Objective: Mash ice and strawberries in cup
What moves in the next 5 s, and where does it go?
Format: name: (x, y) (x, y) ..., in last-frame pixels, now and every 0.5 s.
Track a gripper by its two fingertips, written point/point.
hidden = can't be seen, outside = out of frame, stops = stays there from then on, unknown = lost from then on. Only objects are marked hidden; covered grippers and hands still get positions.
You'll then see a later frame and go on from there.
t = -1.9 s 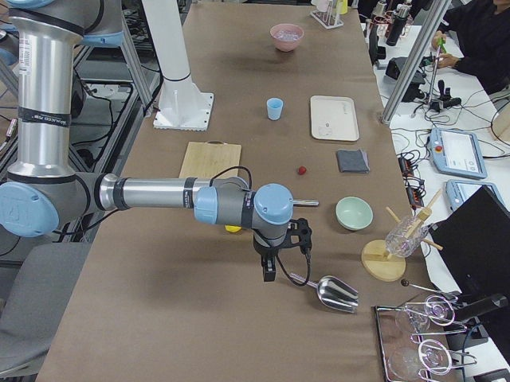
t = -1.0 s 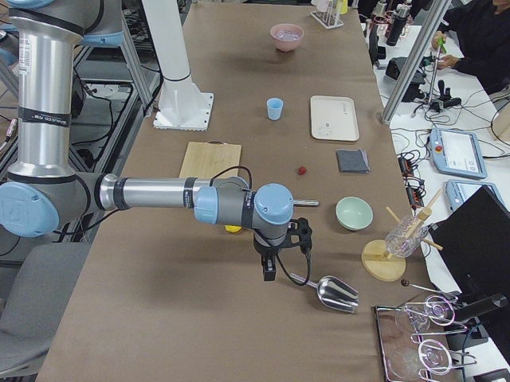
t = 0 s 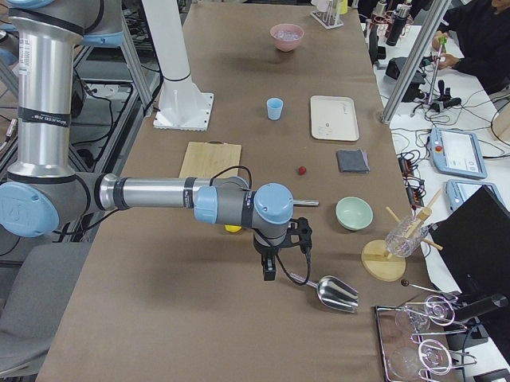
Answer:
robot's left gripper: outside outside outside outside outside (290, 4)/(282, 11) (288, 18)/(279, 23) (287, 25)/(278, 30) (285, 28)/(277, 33) stops

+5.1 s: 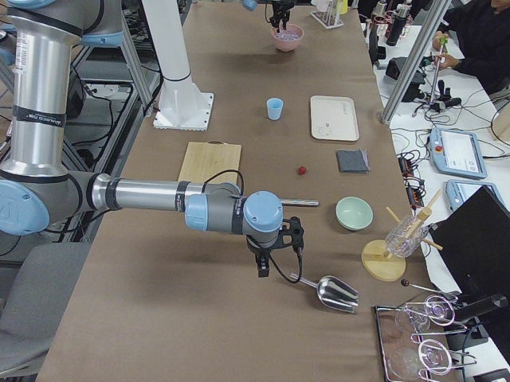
robot's left gripper: (284, 31)/(278, 34) (283, 33)/(280, 34) (283, 29)/(280, 30) (288, 26)/(286, 28) (287, 40)/(286, 41) (285, 61)/(285, 62) (275, 84)/(275, 86) (274, 96)/(275, 97) (276, 95)/(277, 98) (283, 74)/(282, 81) (288, 44)/(288, 52)

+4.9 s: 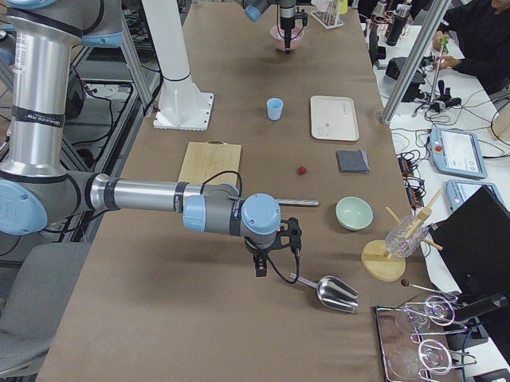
clear ice cube: (283, 36) (283, 36) (283, 36) (283, 36) (283, 36) (283, 35) (283, 35) (283, 40) (283, 54) (284, 69) (284, 77)
robot's left gripper: (288, 48)/(288, 55) (284, 32)/(283, 41) (282, 27)/(282, 35) (283, 28)/(283, 36) (282, 31)/(282, 38) (281, 33)/(281, 39) (281, 35)/(281, 37) (287, 24)/(286, 26) (292, 35)/(292, 36) (287, 69)/(287, 71) (279, 89)/(280, 91)

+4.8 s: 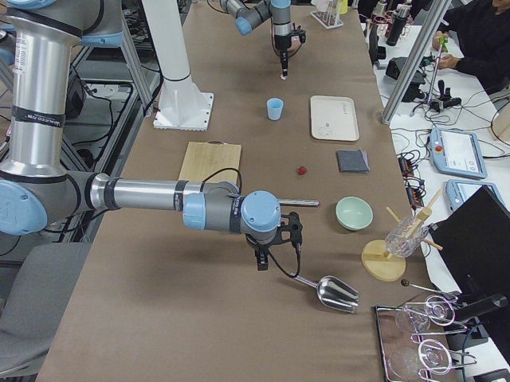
robot's left gripper: (282, 83)/(282, 85) (277, 94)/(277, 96) (277, 90)/(277, 96) (288, 64)/(287, 71) (291, 38)/(290, 45) (284, 26)/(284, 32) (280, 25)/(281, 32) (278, 28)/(279, 35) (277, 33)/(277, 39) stops
robot's right gripper: (259, 231)/(262, 260) (259, 231)/(261, 259) (258, 231)/(260, 260) (258, 231)/(260, 259) (258, 229)/(260, 258) (258, 228)/(260, 257) (259, 227)/(262, 255) (267, 216)/(273, 244) (268, 213)/(274, 240) (268, 213)/(274, 240) (271, 208)/(277, 235)

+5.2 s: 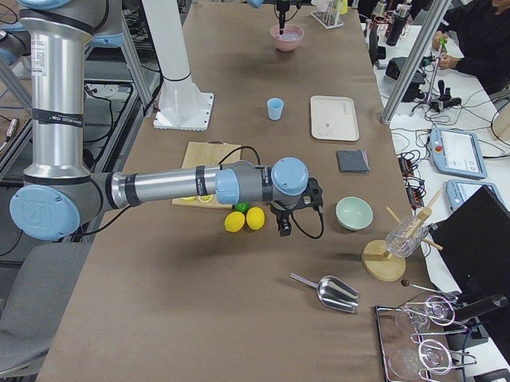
red strawberry: (302, 170) (302, 170) (302, 170) (302, 170) (302, 170) (302, 170) (303, 168) (305, 165) (307, 161) hidden hidden
robot's left gripper: (281, 34)/(281, 36) (293, 37)/(293, 38) (289, 62)/(290, 63) (280, 85)/(281, 87) (275, 97)/(276, 98) (275, 100)/(275, 102) (274, 97)/(276, 102) (274, 93)/(277, 100) (285, 77)/(287, 83) (293, 53)/(292, 59) (296, 31)/(293, 38)
robot's right gripper: (275, 202)/(281, 229) (288, 180)/(294, 204) (294, 165)/(302, 187) (297, 157)/(304, 178) (299, 155)/(308, 174) (299, 160)/(306, 178) (298, 160)/(304, 176) (299, 165)/(303, 174) (303, 162)/(305, 167) (304, 140)/(306, 146) (292, 114)/(293, 119)

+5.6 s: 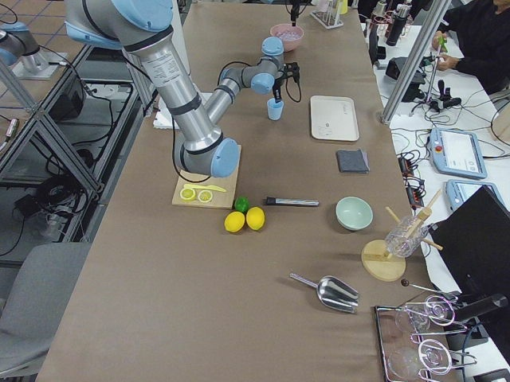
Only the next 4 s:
robot's left gripper: (296, 20)/(293, 27) (296, 11)/(294, 19) (295, 6)/(293, 13) (292, 4)/(291, 11) stops
robot's right gripper: (277, 97)/(278, 102) (273, 97)/(274, 102) (274, 97)/(276, 107) (281, 100)/(283, 115) (293, 133)/(294, 149) (296, 170)/(297, 188) (302, 191)/(302, 209) (303, 199)/(303, 211) (305, 201)/(305, 206)

